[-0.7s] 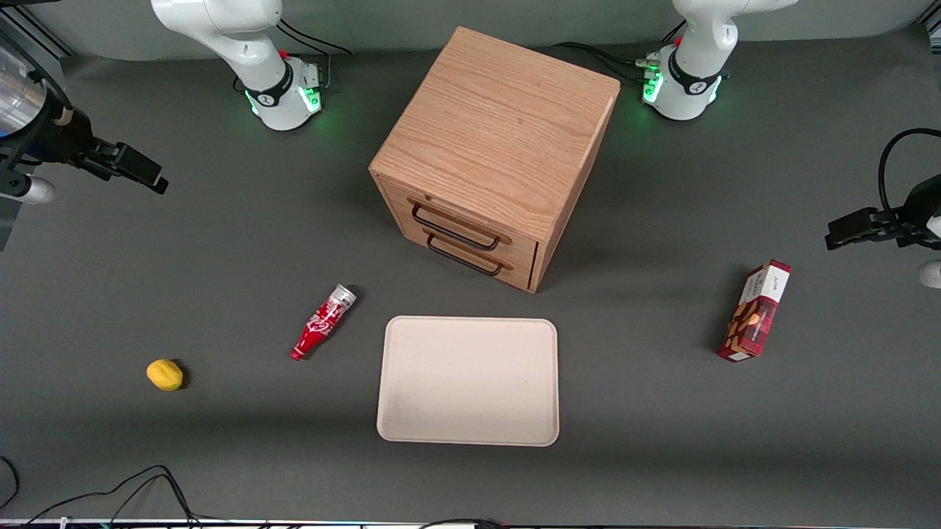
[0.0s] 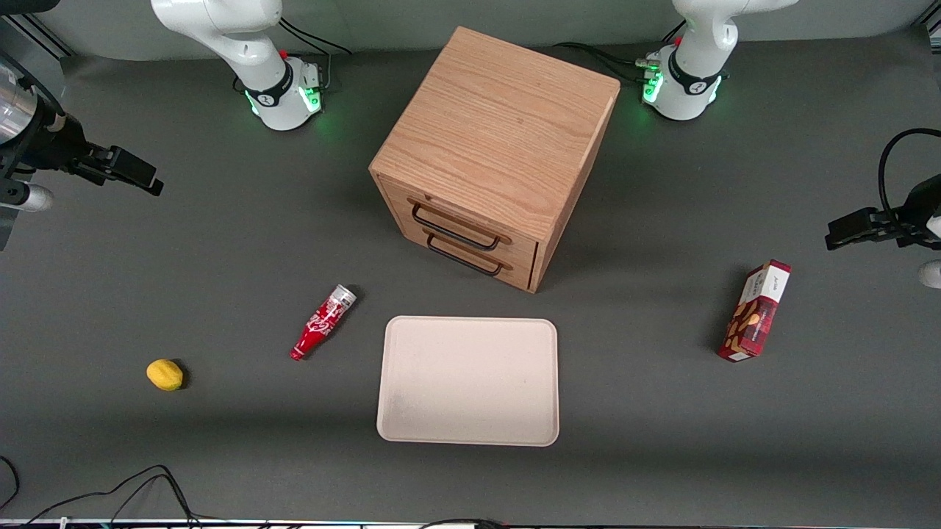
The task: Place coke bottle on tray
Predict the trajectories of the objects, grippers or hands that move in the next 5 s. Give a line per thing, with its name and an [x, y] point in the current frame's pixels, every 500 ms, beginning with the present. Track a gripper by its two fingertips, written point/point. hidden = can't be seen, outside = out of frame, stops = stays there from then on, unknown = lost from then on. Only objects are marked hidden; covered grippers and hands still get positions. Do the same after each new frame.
red coke bottle: [324, 322] [324, 322] [324, 322] [324, 322] [322, 325] [320, 328] [292, 328] [260, 325] [320, 337] [375, 353] [393, 366]
gripper: [108, 181]/[159, 190] [156, 225]/[205, 235] [278, 307]/[311, 330] [306, 318]/[334, 342] [312, 313]/[339, 335] [323, 314]/[339, 327] [293, 321]/[313, 331] [228, 309]/[254, 320] [322, 328]/[348, 333] [386, 346]/[407, 346] [392, 361]/[413, 361]

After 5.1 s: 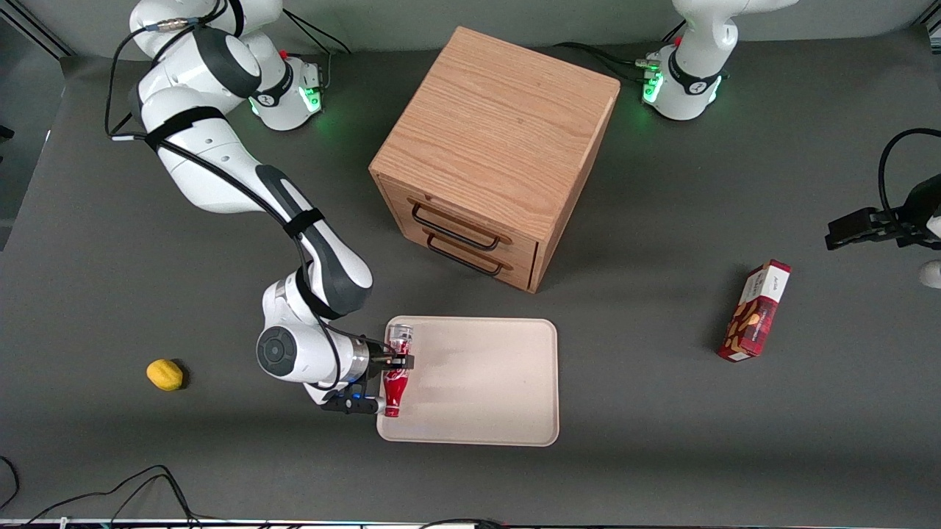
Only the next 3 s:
red coke bottle: [397, 369] [397, 372] [405, 376] [419, 378] stops
gripper: [390, 363]/[411, 364] [390, 367]/[410, 368] [388, 370]/[416, 372] [385, 368]/[420, 371] [378, 377]/[415, 380] [288, 370]/[333, 374] [123, 264]/[176, 279]

